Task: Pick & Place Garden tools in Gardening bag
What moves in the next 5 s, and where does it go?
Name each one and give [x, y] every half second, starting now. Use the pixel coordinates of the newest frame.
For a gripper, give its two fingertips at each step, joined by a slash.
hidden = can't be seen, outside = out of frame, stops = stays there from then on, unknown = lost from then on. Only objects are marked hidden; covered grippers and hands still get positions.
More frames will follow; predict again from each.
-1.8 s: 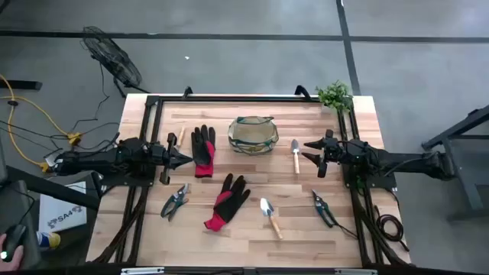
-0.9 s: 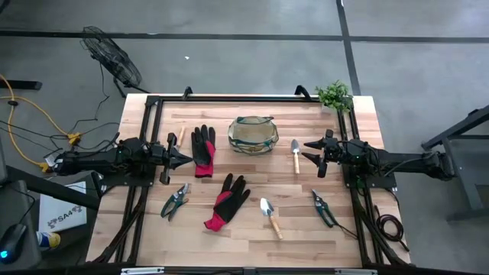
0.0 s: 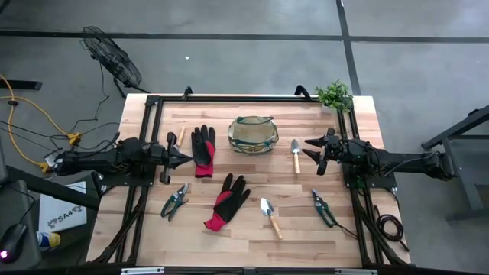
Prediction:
robot's right gripper: [302, 149]/[304, 142] [302, 148]/[304, 142] [305, 139]/[308, 135] [305, 138]/[309, 137] [303, 135]/[306, 134] [302, 146]/[306, 145] [300, 158]/[304, 157] [293, 160]/[302, 158] stops

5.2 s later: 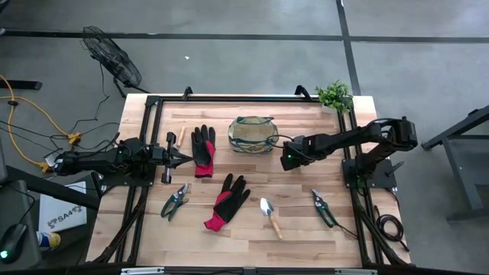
narrow trowel with wooden handle: [296, 156] [300, 156] [298, 152] [294, 146] [289, 140] [284, 133] [278, 126] [272, 122] [266, 123] [260, 125] [255, 126]
robot's right gripper: [295, 163]/[299, 162] [299, 166]/[302, 164] [311, 166]/[313, 165] [306, 157]/[309, 155] [291, 146]/[293, 144] [283, 139]/[284, 136] [281, 127]/[282, 124] [273, 120]/[274, 117] [270, 117]/[270, 114] [261, 125]/[262, 122] [265, 132]/[266, 129]

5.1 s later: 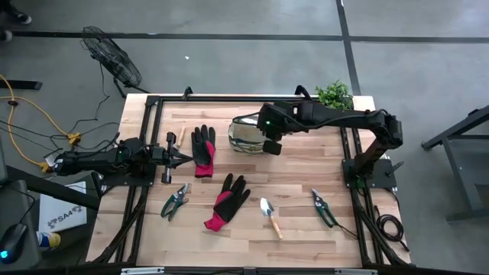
robot's right gripper: [266, 132]/[266, 129] [266, 131]/[266, 128] [263, 131]/[264, 128] [259, 131]/[259, 128] [258, 133]/[258, 130] [257, 134]/[257, 131] [258, 133]/[258, 130] [258, 135]/[258, 132] [258, 136]/[259, 133] stops

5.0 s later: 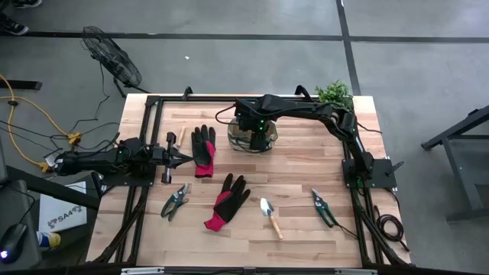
robot's right gripper: [256, 139]/[257, 132] [257, 138]/[257, 130] [256, 137]/[257, 128] [254, 136]/[257, 128] [251, 134]/[256, 127] [251, 129]/[257, 122] [258, 131]/[263, 123] [275, 149]/[280, 141] [278, 164]/[282, 155] [279, 180]/[285, 171] [280, 195]/[287, 186]

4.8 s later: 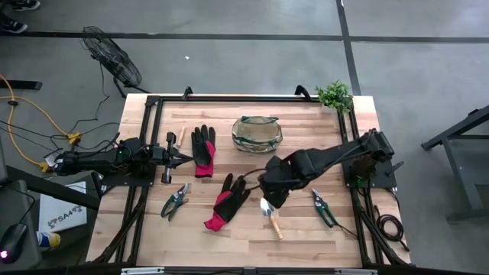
robot's right gripper: [281, 189]/[288, 180] [279, 201]/[286, 192] [272, 202]/[279, 194] [274, 210]/[282, 202] [272, 217]/[283, 207] [269, 223]/[280, 214] [267, 226]/[277, 218] [270, 226]/[279, 217] [285, 230]/[289, 217] [276, 233]/[284, 223] [277, 234]/[283, 223]

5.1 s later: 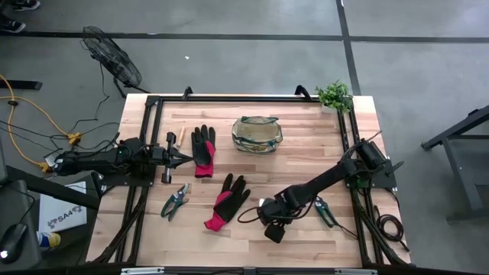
wide trowel with wooden handle: [271, 218] [270, 217] [270, 217] [270, 218] [271, 203] [268, 197] [264, 193] [267, 167] [263, 140] [259, 131] [258, 131]
robot's right gripper: [276, 234]/[282, 222] [277, 233]/[281, 224] [279, 231]/[282, 226] [280, 229]/[281, 226] [281, 215]/[282, 213] [276, 200]/[277, 197] [275, 201]/[276, 198] [280, 176]/[280, 173] [274, 135]/[275, 132] [270, 127]/[270, 124] [269, 125]/[269, 121]

